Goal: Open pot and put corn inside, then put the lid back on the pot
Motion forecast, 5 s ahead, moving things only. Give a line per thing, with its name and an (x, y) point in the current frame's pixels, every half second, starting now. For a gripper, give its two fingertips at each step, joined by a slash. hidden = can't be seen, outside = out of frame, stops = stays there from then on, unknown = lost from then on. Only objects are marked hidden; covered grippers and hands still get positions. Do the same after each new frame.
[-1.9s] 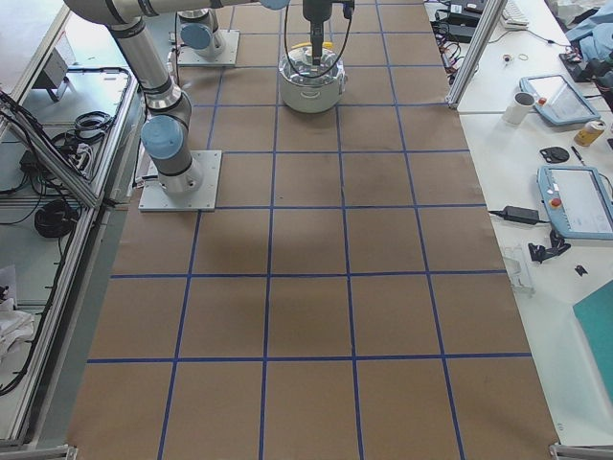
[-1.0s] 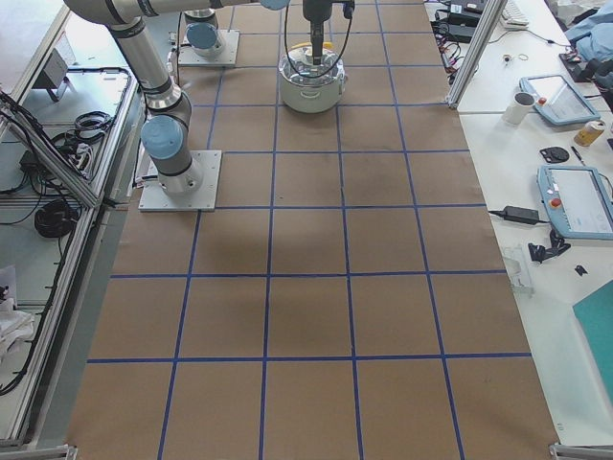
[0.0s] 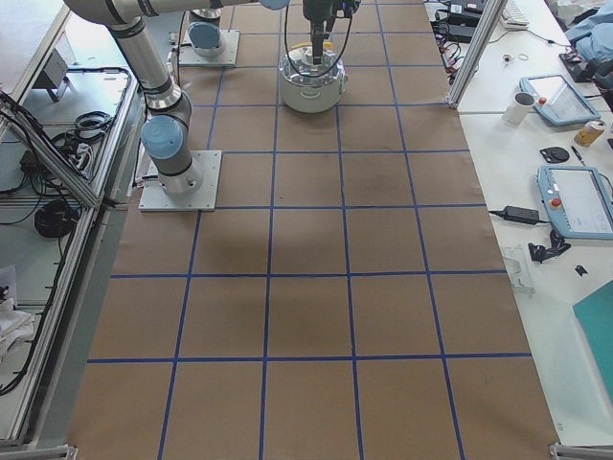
robot's left gripper: (325, 34)/(324, 43) (318, 42)/(317, 50) (316, 47)/(315, 56) (315, 52)/(315, 56) (316, 35)/(316, 39) outside outside stops

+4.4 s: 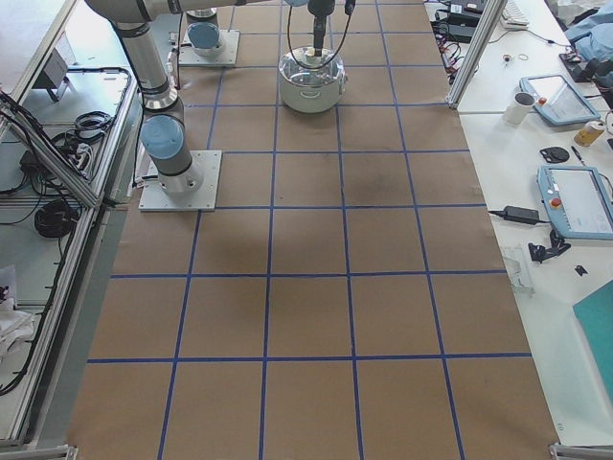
yellow corn cob: hidden hidden hidden hidden hidden hidden hidden hidden (317, 20) (312, 47) (310, 58)
glass pot lid: (311, 65) (311, 65) (311, 65) (311, 65) (313, 59) (315, 54) (316, 50) (313, 51) stops
robot's left gripper: outside outside outside outside outside outside outside outside/(326, 0) (320, 28)/(321, 32) (316, 55)/(316, 59) (311, 61)/(311, 65)
robot's right gripper: (320, 39)/(319, 56) (317, 41)/(315, 56) (312, 46)/(311, 60) (312, 52)/(311, 64) (310, 56)/(309, 64) (312, 51)/(312, 58) (314, 37)/(314, 45) (309, 36)/(309, 44) stops

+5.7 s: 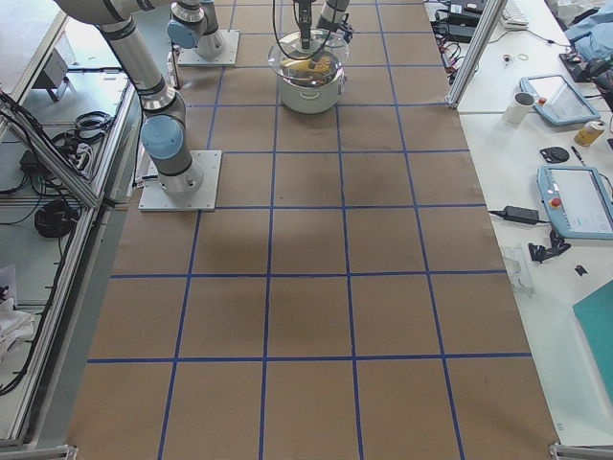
yellow corn cob: (308, 65) (310, 73) (311, 78) stops
robot's left gripper: (310, 67)/(310, 71) (311, 64)/(311, 72) (313, 51)/(314, 63) (325, 21)/(328, 33) outside/(333, 7) outside outside stops
robot's right gripper: (306, 39)/(306, 48) (306, 39)/(306, 48) (306, 39)/(307, 48) (306, 40)/(306, 49) (308, 39)/(308, 48) (318, 38)/(318, 46) (317, 44)/(317, 51) (312, 49)/(312, 57) (310, 52)/(310, 60) stops

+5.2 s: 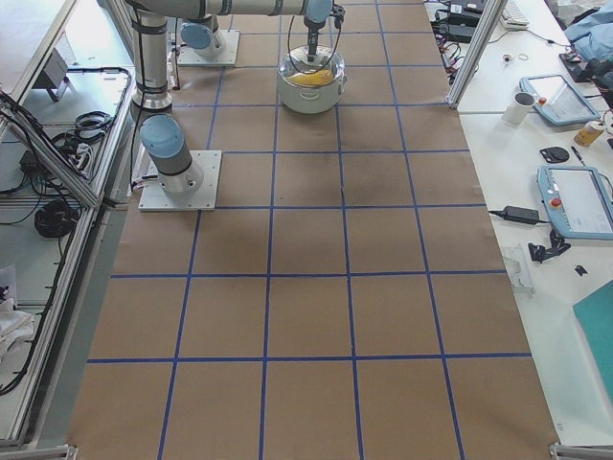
robot's right gripper: (311, 56)/(311, 63) (311, 55)/(311, 63) (310, 55)/(309, 63) (309, 56)/(308, 63) (309, 55)/(309, 63) (309, 55)/(309, 63) (309, 56)/(309, 63) (310, 56)/(310, 64) (310, 55)/(310, 64) (312, 47)/(312, 62) (318, 35)/(317, 52)

